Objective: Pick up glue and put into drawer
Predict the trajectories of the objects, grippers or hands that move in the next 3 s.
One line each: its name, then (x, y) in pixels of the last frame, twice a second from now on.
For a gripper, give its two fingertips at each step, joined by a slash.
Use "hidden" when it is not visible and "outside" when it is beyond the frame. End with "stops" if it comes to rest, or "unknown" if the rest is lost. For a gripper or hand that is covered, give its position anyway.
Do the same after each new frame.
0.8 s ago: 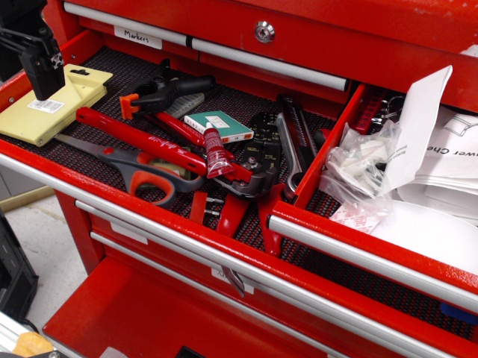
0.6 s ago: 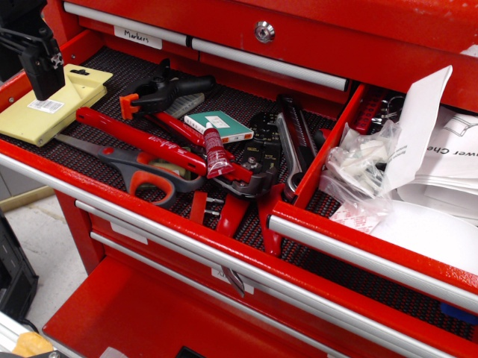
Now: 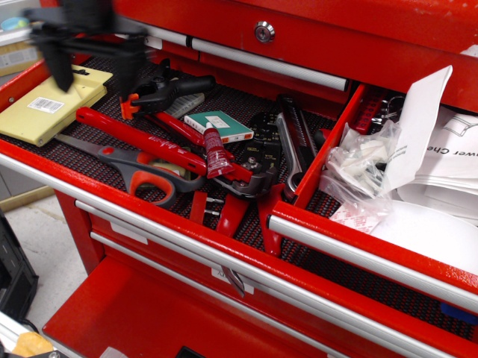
red glue tube: (216, 152) (216, 152) (216, 152) (215, 154) (245, 132) (344, 100) (441, 97)
black robot gripper: (66, 92)/(125, 99) (145, 114)/(204, 114) (184, 138)/(240, 135) (196, 157)/(242, 155) (226, 133)/(260, 130) (315, 99)/(345, 95) (413, 81)/(445, 77)

